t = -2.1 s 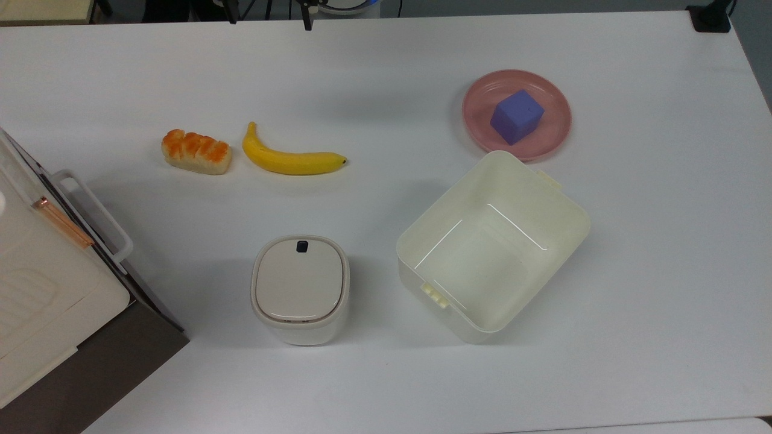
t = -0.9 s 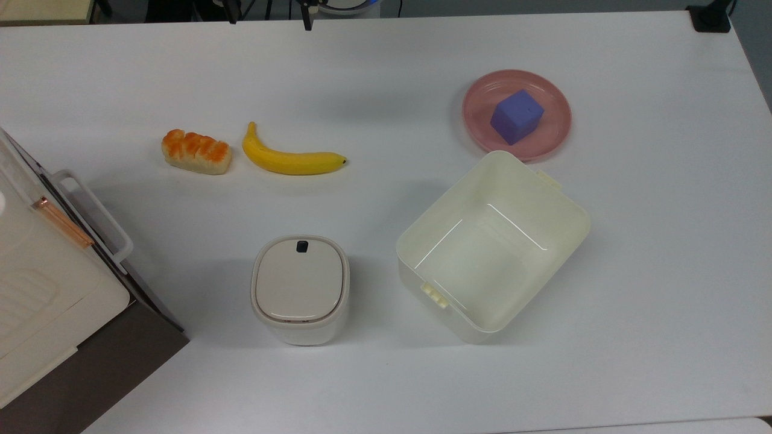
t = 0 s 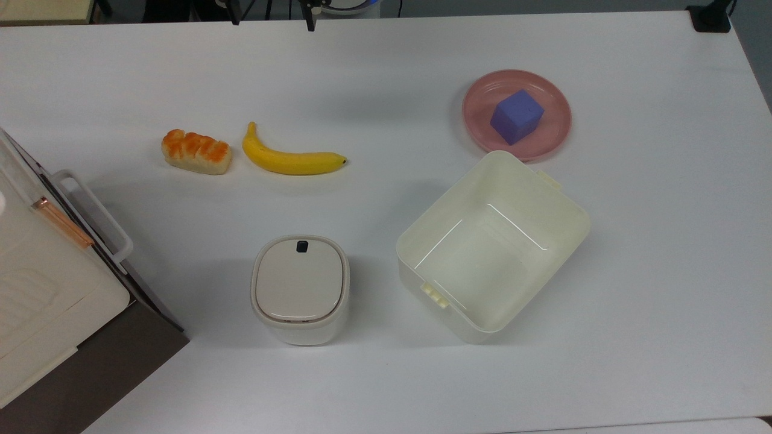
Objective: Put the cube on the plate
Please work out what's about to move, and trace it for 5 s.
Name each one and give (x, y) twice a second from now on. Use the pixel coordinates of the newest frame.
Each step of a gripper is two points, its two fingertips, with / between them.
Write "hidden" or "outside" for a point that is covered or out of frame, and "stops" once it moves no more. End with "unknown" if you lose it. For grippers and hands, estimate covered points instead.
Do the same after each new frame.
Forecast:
gripper: (241, 24)/(307, 31) (234, 26)/(301, 28) (239, 15)/(305, 7) (327, 27)/(386, 9) (426, 8)/outside (499, 37)/(544, 19) (501, 77)/(538, 57) (501, 98)/(534, 78) (502, 112)/(535, 93) (500, 115)/(524, 101) (505, 114)/(525, 104)

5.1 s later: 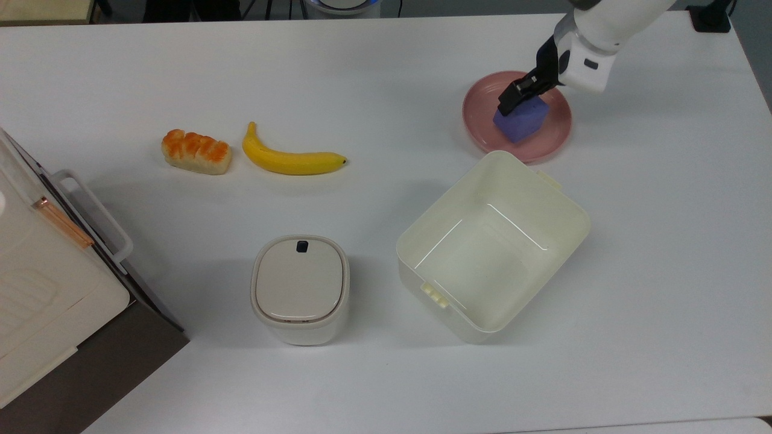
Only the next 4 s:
blue cube: (522, 115) (520, 105) (495, 106) (497, 112) stops
gripper: (505, 111)/(526, 101) (504, 99)/(525, 90) (498, 94)/(534, 81) (498, 91)/(536, 81) (464, 63)/(519, 61) (332, 12)/(400, 23) outside/(281, 3) (236, 19)/(300, 26) (229, 30)/(292, 39)

